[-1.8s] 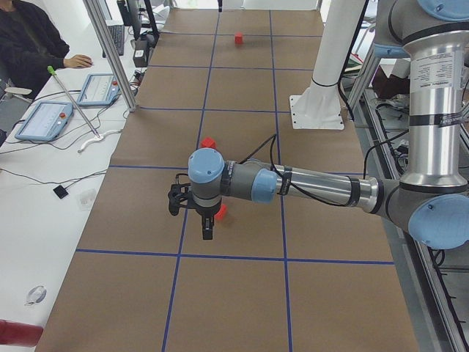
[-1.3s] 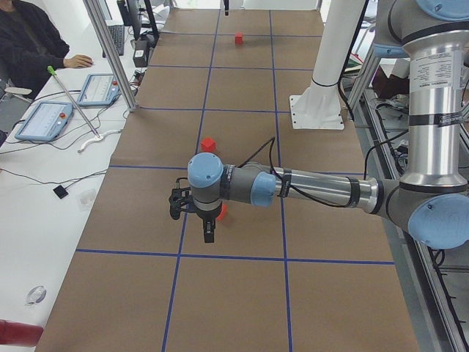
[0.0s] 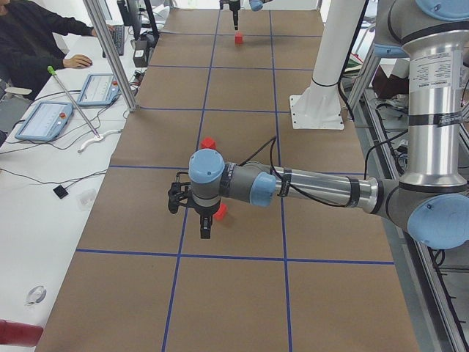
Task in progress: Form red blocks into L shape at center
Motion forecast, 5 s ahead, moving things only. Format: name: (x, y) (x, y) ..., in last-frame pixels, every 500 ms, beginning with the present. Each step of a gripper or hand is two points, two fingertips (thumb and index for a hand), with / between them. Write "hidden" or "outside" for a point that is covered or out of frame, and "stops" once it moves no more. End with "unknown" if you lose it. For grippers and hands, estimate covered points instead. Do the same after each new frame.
red cube: (239, 39) (239, 39) (238, 39) (235, 38) (230, 40) (222, 50) (221, 70) (225, 86) (230, 100) (231, 103) (232, 106)
human hand on the right: (108, 34)/(114, 30) (110, 34)/(117, 31) (111, 34)/(119, 32) (111, 34)/(119, 32) (111, 34)/(120, 32) (105, 36)/(114, 34) (85, 40)/(90, 38) outside outside outside outside
robot's right gripper: (235, 30)/(235, 24) (235, 37)/(236, 31) (237, 40)/(237, 34) (238, 40)/(238, 36) (228, 39)/(228, 36) (219, 55)/(220, 52) (219, 71)/(221, 67) (222, 91)/(224, 86) (228, 103)/(230, 98) (230, 107)/(232, 101) (231, 109)/(232, 103)

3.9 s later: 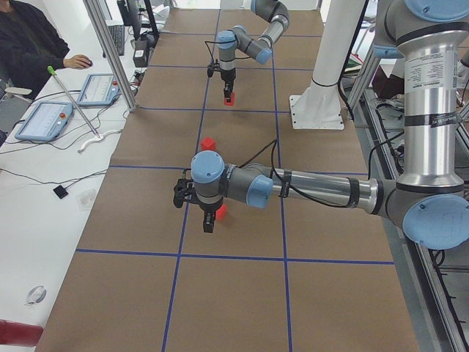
red cube: (208, 145) (208, 145) (208, 145) (208, 145) hidden hidden (208, 145) (207, 143) (206, 135) (205, 127) (209, 120)
robot's left gripper: (210, 228)/(214, 204) (210, 227)/(214, 203) (210, 227)/(214, 203) (209, 222)/(213, 199) (205, 191)/(205, 170) (207, 159)/(202, 142) (204, 147)/(195, 134) (210, 151)/(200, 139) (213, 152)/(203, 141) (209, 138)/(203, 131) (206, 113)/(204, 106)
robot's right gripper: (227, 102)/(229, 97) (230, 107)/(231, 101) (231, 108)/(232, 103) (231, 110)/(233, 103) (229, 100)/(231, 92) (220, 78)/(224, 71) (214, 69)/(217, 62) (213, 67)/(216, 60) stops

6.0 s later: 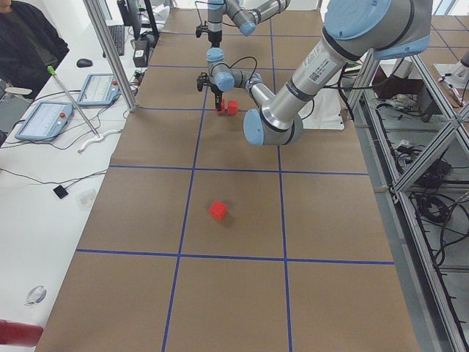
robot's left gripper: (219, 111)/(220, 104) (222, 111)/(223, 104) (223, 111)/(224, 104) (224, 111)/(225, 104) (223, 110)/(225, 99) (221, 106)/(224, 94) (223, 143)/(230, 130) (211, 192)/(224, 179) (204, 216)/(218, 202) (204, 217)/(216, 202) (203, 215)/(214, 200)

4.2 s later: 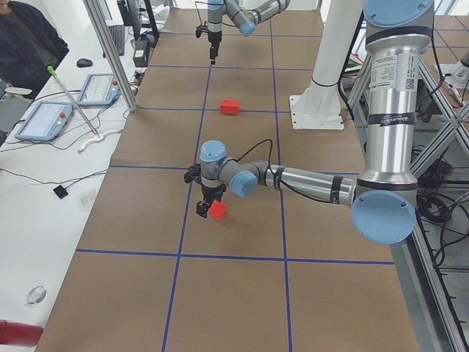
red cube: (218, 210) (218, 210) (218, 210) (218, 210) (218, 210) (217, 204) (217, 197) (215, 170) (218, 152) (223, 135) (226, 122)
robot's left gripper: (205, 217)/(217, 202) (204, 217)/(216, 202) (202, 215)/(214, 199) (205, 213)/(216, 198) (209, 213)/(220, 197) (212, 215)/(222, 200) (211, 195)/(216, 185) (209, 173)/(213, 163) (214, 152)/(218, 143) (223, 135)/(224, 126) (223, 121)/(224, 113)

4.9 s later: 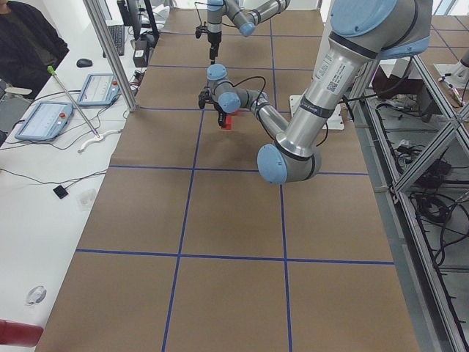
red cube: (226, 122) (226, 120) (225, 117) (225, 114) (224, 112) stops
robot's left gripper: (223, 123)/(224, 115) (224, 119)/(222, 111) (228, 117)/(221, 112) (229, 116)/(221, 112) (229, 114)/(220, 110) stops

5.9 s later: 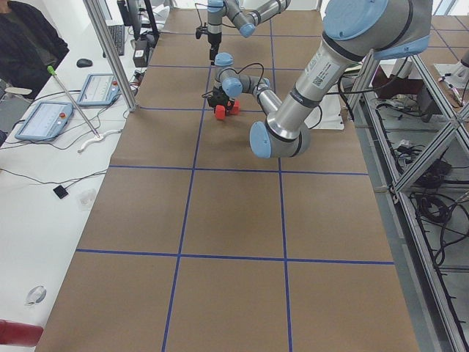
robot's left gripper: (225, 114)/(215, 113) (225, 114)/(216, 113) (226, 114)/(217, 113) (228, 114)/(219, 114) (228, 114)/(219, 114) (230, 114)/(218, 113) (234, 113)/(218, 112) (238, 110)/(221, 109) (247, 119)/(230, 117) (248, 149)/(233, 141) (235, 176)/(222, 163)
robot's right gripper: (212, 65)/(214, 57) (212, 65)/(214, 57) (212, 65)/(215, 57) (211, 65)/(214, 58) (211, 66)/(214, 58) (211, 66)/(214, 58) (211, 66)/(214, 58) (210, 65)/(213, 58) (208, 62)/(211, 55) (204, 52)/(207, 45) (199, 33)/(201, 28)

